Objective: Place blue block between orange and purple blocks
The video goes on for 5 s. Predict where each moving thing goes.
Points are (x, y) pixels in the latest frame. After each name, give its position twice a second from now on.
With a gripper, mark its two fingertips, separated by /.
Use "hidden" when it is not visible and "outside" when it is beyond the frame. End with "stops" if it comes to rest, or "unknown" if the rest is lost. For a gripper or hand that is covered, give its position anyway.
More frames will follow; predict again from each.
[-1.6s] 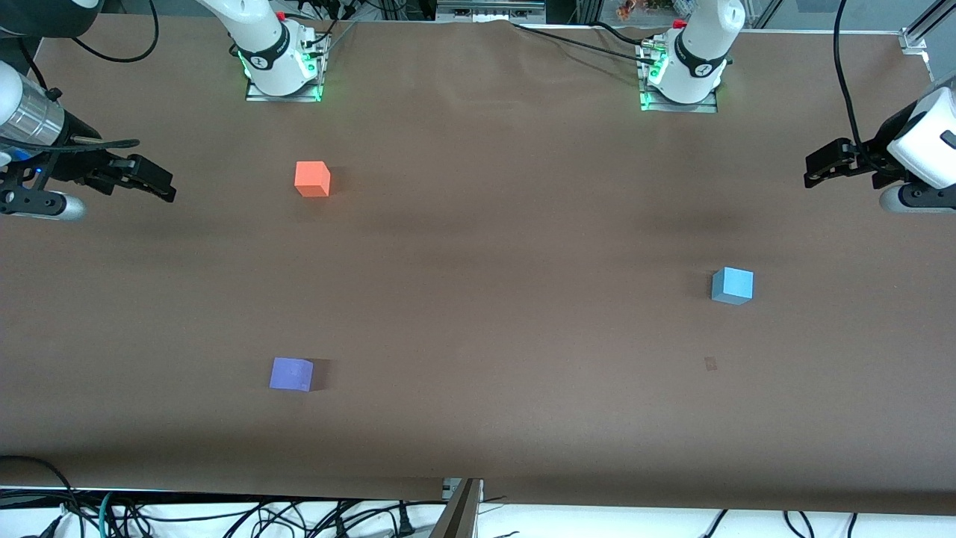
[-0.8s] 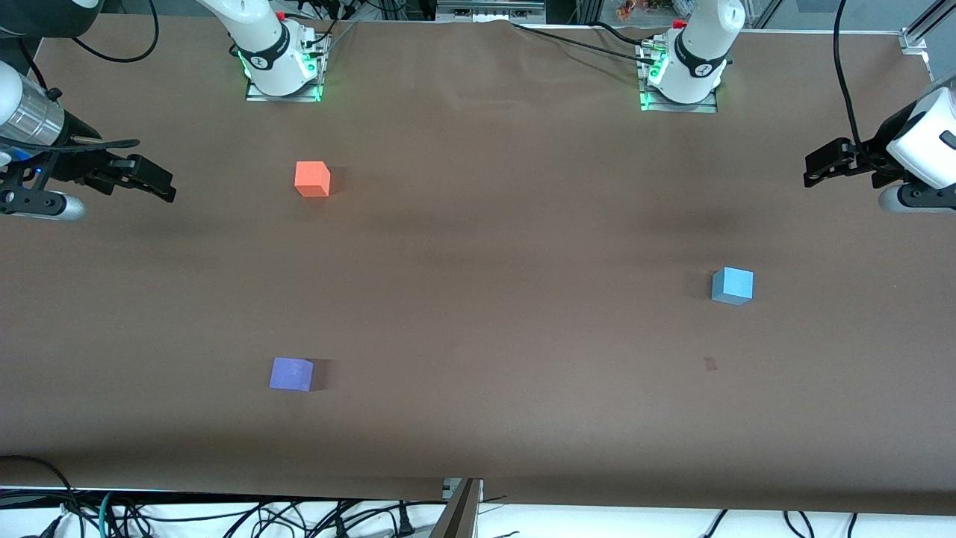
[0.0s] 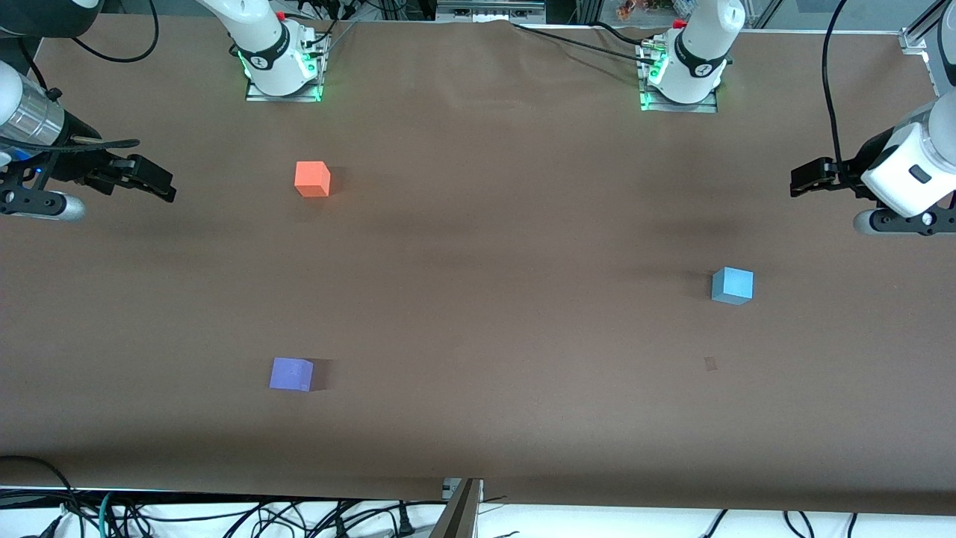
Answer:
light blue block: (732, 285) (732, 285) (732, 285) (732, 285) (732, 285) (731, 286) (729, 288) (715, 294) (655, 301) hidden hidden
robot's left gripper: (794, 190)/(853, 191) (761, 217)/(813, 218) (731, 256)/(775, 262) (729, 264)/(769, 273) (718, 276)/(757, 286) (712, 283)/(749, 294) (719, 284)/(747, 293) (709, 292)/(732, 299) (641, 299)/(667, 302) (550, 292)/(575, 292) (490, 275)/(514, 276)

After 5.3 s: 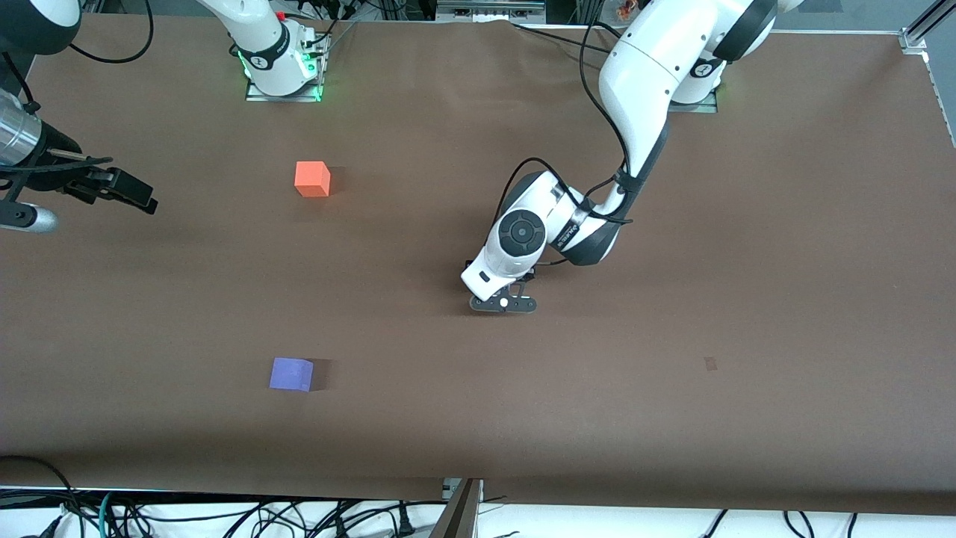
light blue block: hidden (496, 282) (496, 282) (496, 282) (496, 282) (496, 282) (425, 283) (351, 284) (306, 268) stops
robot's left gripper: (480, 277)/(506, 278) (525, 291)/(570, 287) (685, 269)/(734, 262) (773, 195)/(827, 187) (788, 181)/(843, 176) (792, 192)/(847, 187) (792, 184)/(851, 179) (794, 179)/(853, 174) stops
robot's right gripper: (97, 198)/(152, 208) (120, 211)/(173, 220) (234, 235)/(285, 234) (411, 262)/(453, 270) (476, 284)/(515, 290) (481, 282)/(519, 285) (475, 290)/(500, 291) (350, 302)/(378, 299) (288, 264)/(313, 262) (289, 259)/(314, 259) (291, 266)/(314, 267)

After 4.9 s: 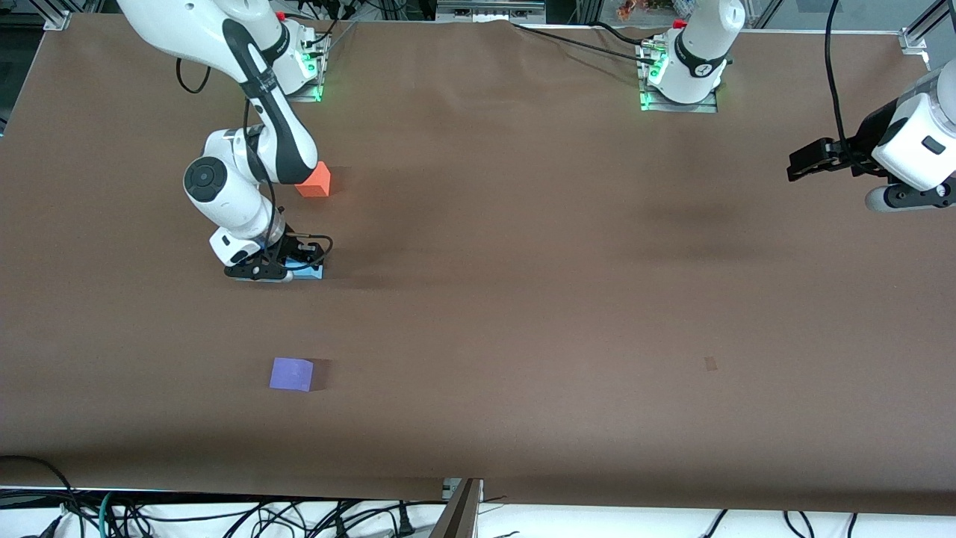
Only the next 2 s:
robot's right gripper: (290, 264)/(314, 265) (286, 267)/(317, 269) (274, 248)/(314, 249) (195, 181)/(246, 178) (133, 182)/(190, 180)

